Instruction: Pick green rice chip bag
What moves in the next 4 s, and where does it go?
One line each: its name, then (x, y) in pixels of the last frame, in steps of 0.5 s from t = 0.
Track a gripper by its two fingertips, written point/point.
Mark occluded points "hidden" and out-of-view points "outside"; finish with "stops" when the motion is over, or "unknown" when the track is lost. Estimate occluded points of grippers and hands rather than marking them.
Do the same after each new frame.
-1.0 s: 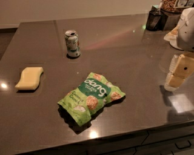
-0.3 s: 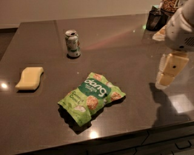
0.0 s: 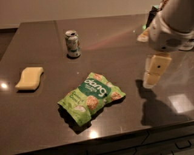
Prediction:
green rice chip bag: (90, 97) (90, 97) (90, 97) (90, 97) (90, 97) (90, 102) (92, 98) (96, 89) (102, 77)
robot gripper: (138, 40)/(147, 87) (116, 49)/(131, 93) (100, 59)/(120, 103) (91, 69)/(114, 113) (85, 80)/(107, 116) (86, 86)/(99, 111) (89, 82)/(98, 101) (94, 73)/(101, 89) (100, 61)/(104, 75)

